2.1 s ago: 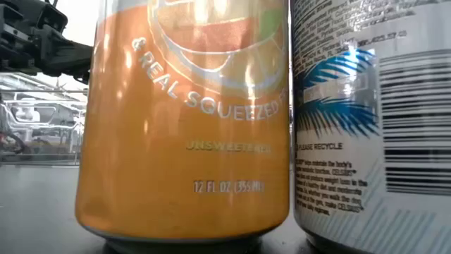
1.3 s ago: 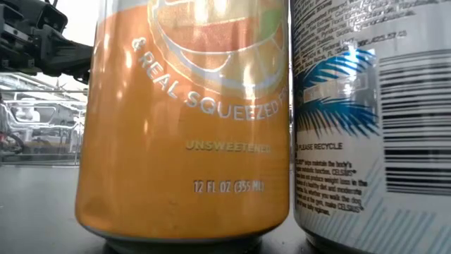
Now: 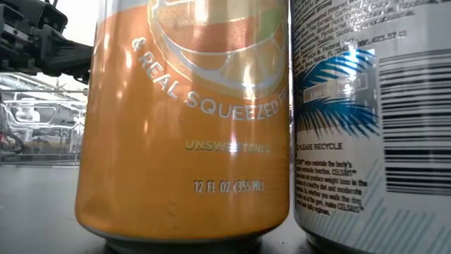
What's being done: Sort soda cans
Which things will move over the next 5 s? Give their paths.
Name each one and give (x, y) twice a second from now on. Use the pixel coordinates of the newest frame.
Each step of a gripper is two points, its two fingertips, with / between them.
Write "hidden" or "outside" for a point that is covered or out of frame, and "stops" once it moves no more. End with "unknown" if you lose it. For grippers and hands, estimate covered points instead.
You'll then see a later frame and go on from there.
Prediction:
black robot gripper: (134, 65)/(116, 88) (134, 65)/(116, 88) (134, 65)/(116, 88) (131, 64)/(108, 90) (125, 62)/(89, 95) (123, 62)/(85, 96) (123, 43)/(83, 80) (113, 32)/(73, 52) (120, 32)/(75, 39) (113, 53)/(73, 56) (123, 53)/(89, 58)

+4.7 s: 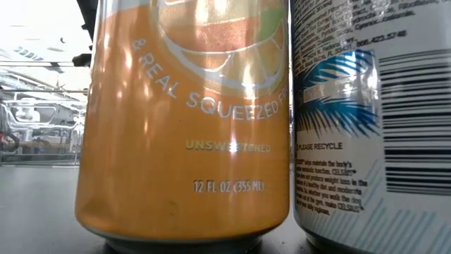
clear plastic bin: (88, 128) (88, 128) (89, 128) (92, 127) (103, 122) (122, 123) (140, 127) stops
black robot gripper: (113, 56)/(75, 61) (130, 51)/(99, 55) (137, 47)/(109, 51) (140, 44)/(111, 47) outside outside outside outside outside outside outside

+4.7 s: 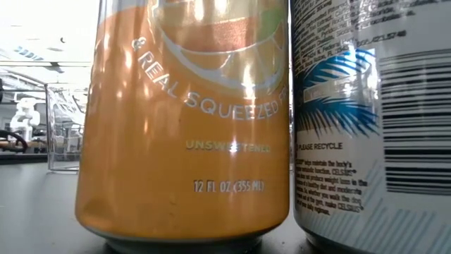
black robot gripper: outside outside outside outside (104, 12)/(86, 23) (94, 21)/(75, 39) (94, 23)/(73, 43) stops

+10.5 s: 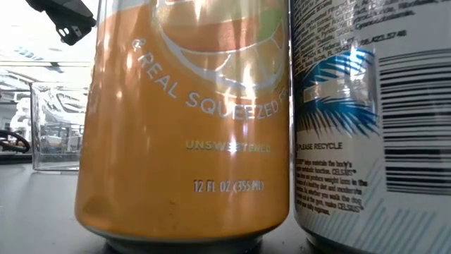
black robot gripper: (94, 24)/(71, 45) (94, 24)/(71, 45) (94, 24)/(71, 45) (94, 24)/(71, 45) (94, 24)/(71, 45) (98, 23)/(75, 43) (107, 19)/(86, 37) (114, 16)/(92, 32) (115, 18)/(93, 34) stops

